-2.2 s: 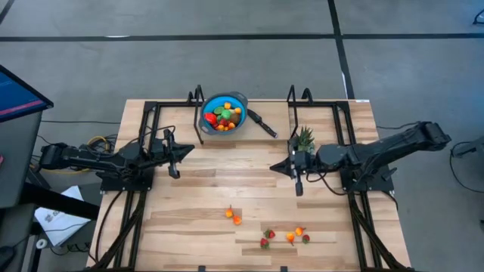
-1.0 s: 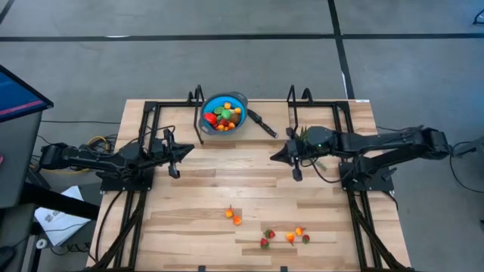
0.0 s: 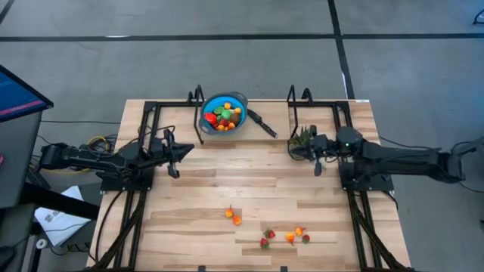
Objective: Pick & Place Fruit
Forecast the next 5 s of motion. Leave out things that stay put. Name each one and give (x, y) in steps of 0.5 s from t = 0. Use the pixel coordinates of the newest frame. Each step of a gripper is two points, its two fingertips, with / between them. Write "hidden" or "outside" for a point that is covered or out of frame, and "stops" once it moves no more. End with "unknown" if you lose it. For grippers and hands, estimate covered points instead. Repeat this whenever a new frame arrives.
robot's left gripper: (194, 146)/(194, 146) (194, 147)/(194, 147) (195, 147)/(195, 147) (194, 146)/(194, 147) (209, 152)/(209, 152) (217, 165)/(217, 165) (219, 175)/(219, 175) (221, 179)/(221, 179) (222, 176)/(222, 177) (221, 161)/(226, 175) (220, 158)/(226, 175)

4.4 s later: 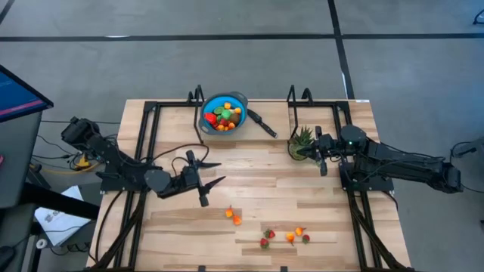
robot's left gripper: (222, 164)/(225, 175) (220, 158)/(226, 175) (224, 163)/(228, 180) (233, 166)/(233, 182) (236, 174)/(236, 191) (235, 193)/(234, 209) (235, 195)/(234, 211) (234, 195)/(234, 211) (230, 195)/(230, 211) (230, 205)/(228, 219) (232, 208)/(230, 222)

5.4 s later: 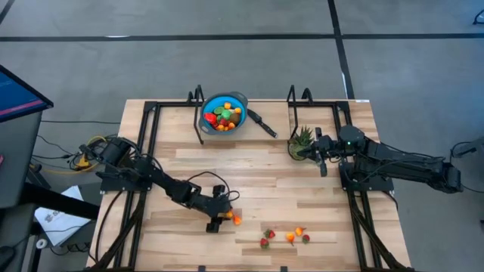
orange cherry: (229, 214) (229, 213) (229, 213) (229, 213) (229, 213) (229, 213) (231, 210) (232, 207) (236, 200) (245, 186) (253, 172)
robot's left gripper: (232, 209)/(230, 220) (231, 211)/(231, 218) (231, 211)/(231, 218) (232, 211)/(231, 218) (232, 211)/(231, 217) (232, 210)/(231, 217) (232, 210)/(231, 217) (232, 208)/(232, 215) (238, 199)/(238, 206) (245, 192)/(246, 199) (256, 176)/(258, 182)

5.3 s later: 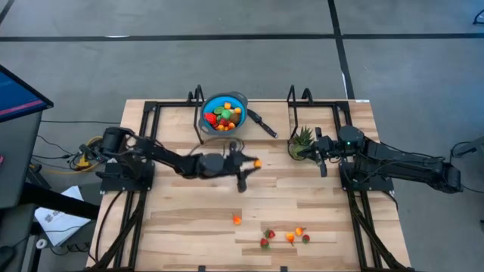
orange cherry: (258, 163) (230, 119) (222, 100) (224, 104) (226, 107) (228, 111) (229, 114) (229, 117) stops
robot's left gripper: (259, 160)/(261, 167) (229, 116)/(234, 122) (220, 98)/(226, 103) (221, 100)/(227, 104) (219, 98)/(229, 105) (218, 98)/(229, 105) (220, 100)/(230, 106) (229, 112)/(236, 117) (238, 130)/(243, 135) (242, 150)/(246, 156) (243, 161)/(246, 167)

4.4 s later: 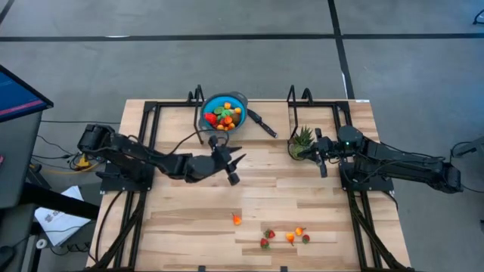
robot's left gripper: (242, 147)/(245, 153) (243, 158)/(246, 165) (245, 177)/(247, 184) (245, 191)/(245, 198) (246, 204)/(246, 212) (248, 213)/(248, 218) (245, 218)/(245, 218) (242, 207)/(242, 207) (243, 192)/(244, 192) (243, 195)/(243, 195) (252, 210)/(252, 210)

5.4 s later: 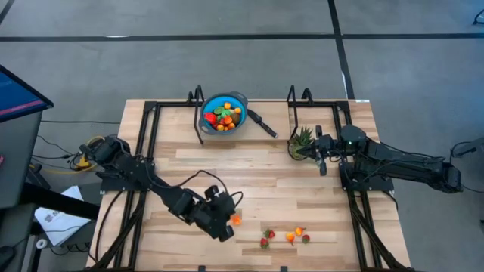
robot's left gripper: (236, 211)/(236, 211) (234, 211)/(234, 211) (234, 204)/(236, 210) (230, 203)/(239, 220) (229, 206)/(239, 219) (223, 208)/(234, 218) (226, 212)/(236, 221) (226, 212)/(236, 221) (227, 213)/(237, 221) (228, 213)/(240, 219) (232, 222)/(243, 228)

